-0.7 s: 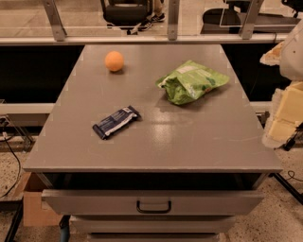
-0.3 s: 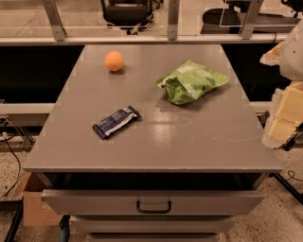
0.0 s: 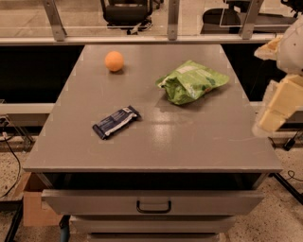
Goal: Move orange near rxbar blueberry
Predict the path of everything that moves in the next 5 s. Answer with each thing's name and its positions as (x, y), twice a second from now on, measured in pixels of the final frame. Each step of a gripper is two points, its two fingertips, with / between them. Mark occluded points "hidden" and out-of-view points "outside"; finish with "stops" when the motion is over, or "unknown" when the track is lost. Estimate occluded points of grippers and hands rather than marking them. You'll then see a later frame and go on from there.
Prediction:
robot gripper: (258, 132)/(255, 54) (227, 109)/(238, 45) (202, 93)/(222, 37) (187, 85)/(211, 32) (183, 83)/(210, 31) (172, 77)/(200, 28) (160, 76)/(187, 31) (145, 77)/(168, 38) (130, 78)/(152, 42) (118, 77)/(140, 42) (109, 76)/(131, 41)

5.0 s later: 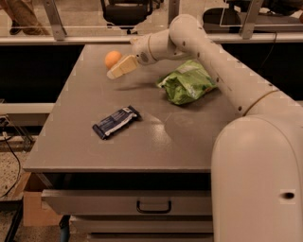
orange: (114, 61) (114, 61) (113, 62) (116, 63) (124, 64) (130, 71) (133, 83) (134, 91) (135, 92) stops
robot gripper: (109, 76)/(131, 41) (107, 74)/(123, 46) (105, 71)/(115, 51) (110, 70)/(118, 53) (119, 71)/(125, 53) (127, 78)/(131, 59) (130, 91)/(133, 71) (133, 98)/(134, 78) (134, 102)/(134, 80) (140, 106)/(138, 76) (147, 104)/(148, 61)

